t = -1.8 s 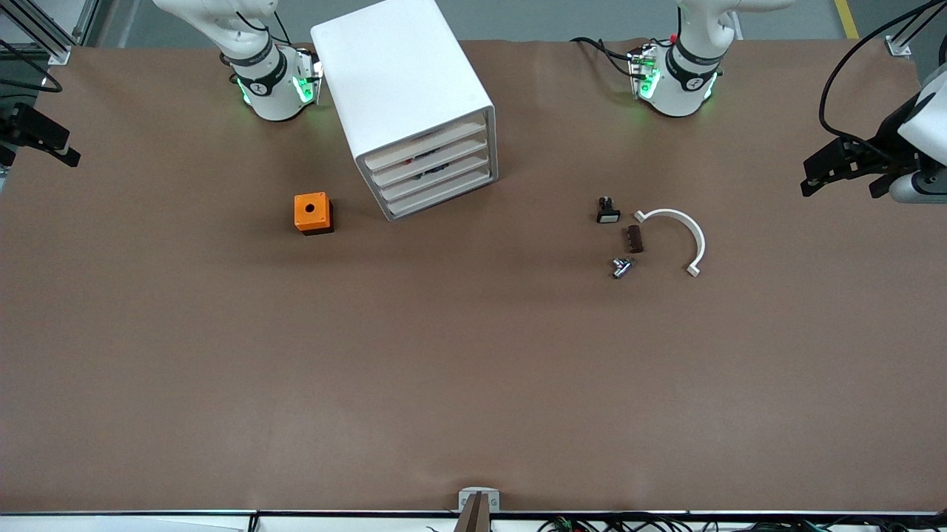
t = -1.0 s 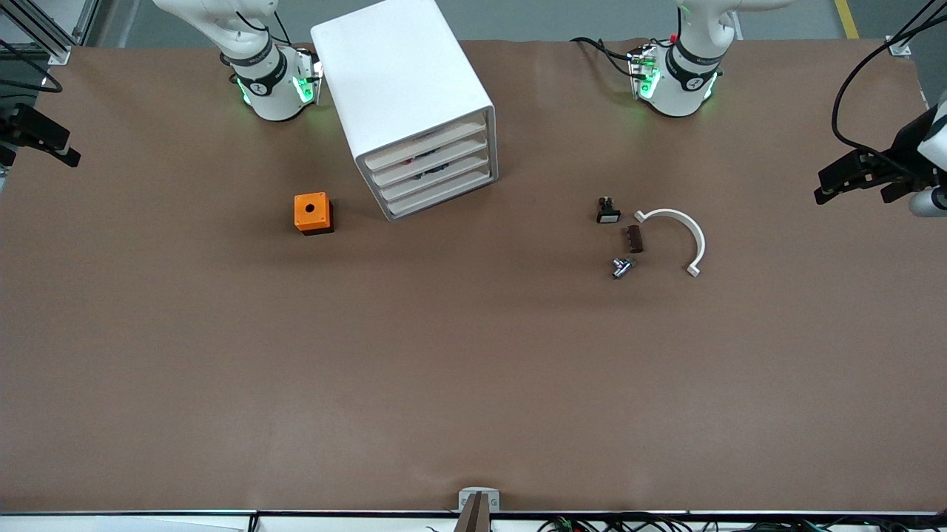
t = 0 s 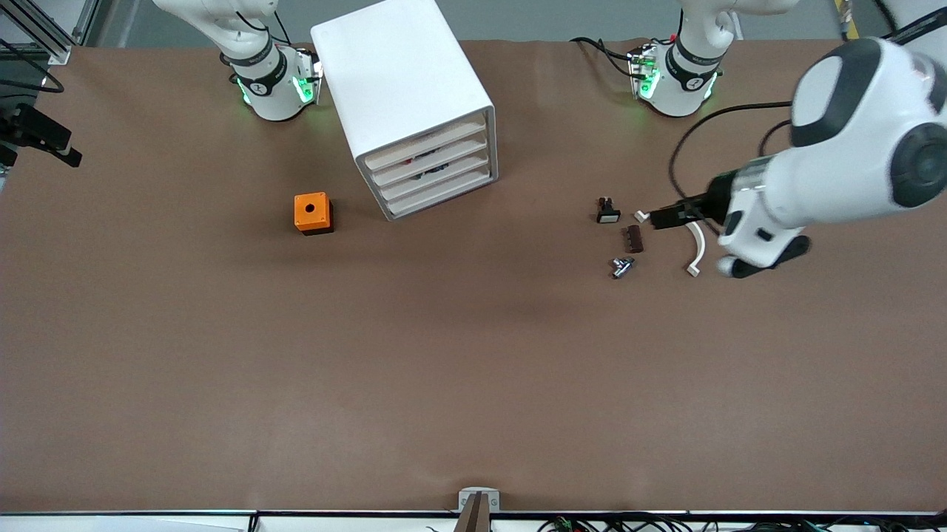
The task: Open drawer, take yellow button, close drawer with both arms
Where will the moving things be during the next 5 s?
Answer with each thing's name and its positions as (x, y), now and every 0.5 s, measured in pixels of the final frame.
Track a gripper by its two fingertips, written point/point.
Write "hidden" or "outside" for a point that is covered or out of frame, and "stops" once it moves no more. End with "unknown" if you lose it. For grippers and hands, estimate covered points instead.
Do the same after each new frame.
white cabinet drawer: (425, 139) (425, 139) (425, 139) (425, 139) (425, 139) (425, 139) (425, 139) (426, 141) (430, 152) (432, 159) (434, 165)
yellow push button with dark body: hidden hidden hidden hidden hidden hidden hidden hidden (434, 148) (436, 158) (439, 170)
robot's left gripper: (655, 217)/(701, 201) (544, 220)/(576, 183) (493, 207)/(507, 165) (473, 176)/(477, 151) (470, 150)/(473, 132) (467, 138)/(469, 122) (462, 123)/(462, 116) (462, 123)/(462, 120) (469, 141)/(469, 137) (484, 165)/(484, 162) (491, 178)/(491, 174)
robot's right gripper: (16, 160)/(77, 161) (16, 160)/(77, 161) (17, 161)/(78, 161) (32, 163)/(94, 161) (33, 163)/(94, 161) (33, 163)/(94, 161) (29, 162)/(91, 161) (39, 173)/(99, 172) (102, 235)/(153, 234) (180, 224)/(226, 238) (327, 173)/(366, 204)

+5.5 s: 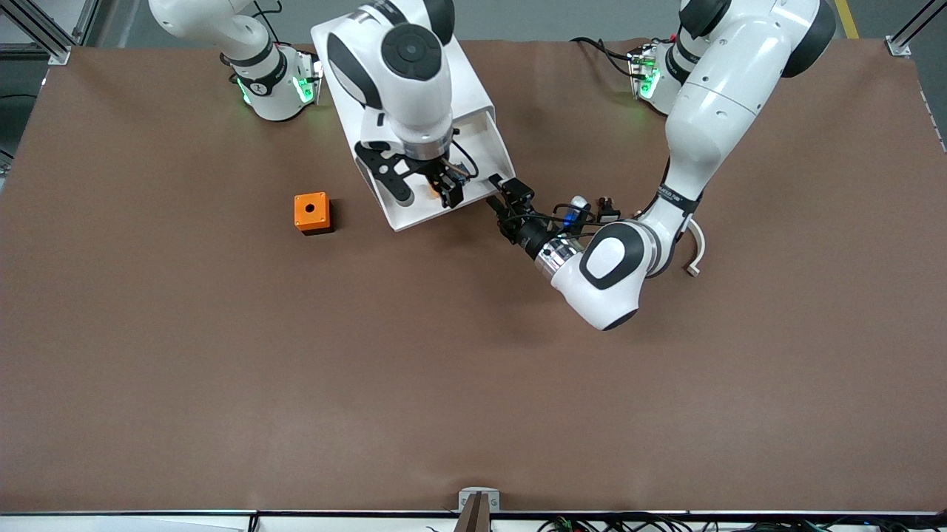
white cabinet drawer: (436, 170) (438, 171) (438, 171) (438, 171) (438, 171) (438, 171) (438, 171) (438, 171) (435, 164) (430, 154) (426, 145)
yellow push button with dark body: (442, 183) (444, 186) (447, 186) (447, 187) (435, 196) (316, 257) (200, 308) (158, 330) (159, 335) (169, 337) (178, 338)
robot's left gripper: (488, 194)/(490, 176) (490, 222)/(504, 187) (516, 257)/(532, 219) (528, 312)/(543, 272) (529, 330)/(549, 293) (527, 327)/(553, 292) (490, 301)/(522, 273) (456, 251)/(492, 228) (438, 217)/(476, 197) (424, 196)/(462, 177) (413, 175)/(450, 156)
robot's right gripper: (414, 170)/(445, 202) (434, 169)/(462, 201) (438, 167)/(463, 198) (448, 167)/(466, 189) (447, 179)/(459, 194) (346, 228)/(364, 240) (199, 288)/(218, 295) (151, 314)/(169, 316) (165, 322)/(182, 323) (166, 323)/(187, 325) (152, 322)/(191, 324)

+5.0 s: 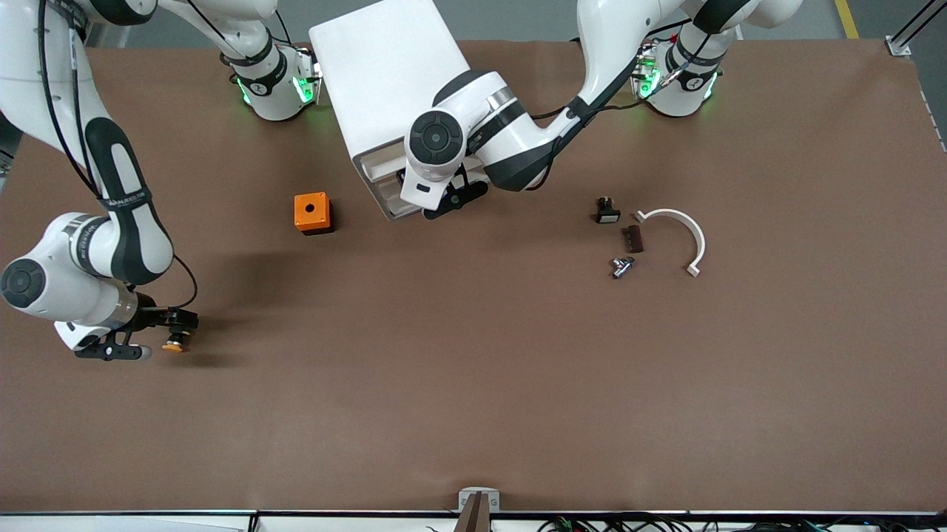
robot's left gripper: (413, 175)/(451, 156) (410, 167)/(446, 146) (409, 165)/(445, 145) (422, 192)/(459, 170) (491, 218)/(535, 195) (599, 204)/(651, 186) (714, 200)/(771, 190) (768, 192)/(824, 188) (778, 192)/(835, 188) (805, 178)/(865, 173) (801, 167)/(861, 163)
robot's right gripper: (152, 323)/(191, 324) (143, 282)/(188, 284) (98, 225)/(152, 225) (95, 223)/(149, 224) (68, 226)/(126, 227) (66, 206)/(123, 208) (43, 184)/(100, 188) (57, 165)/(114, 167) (62, 163)/(119, 164) stops

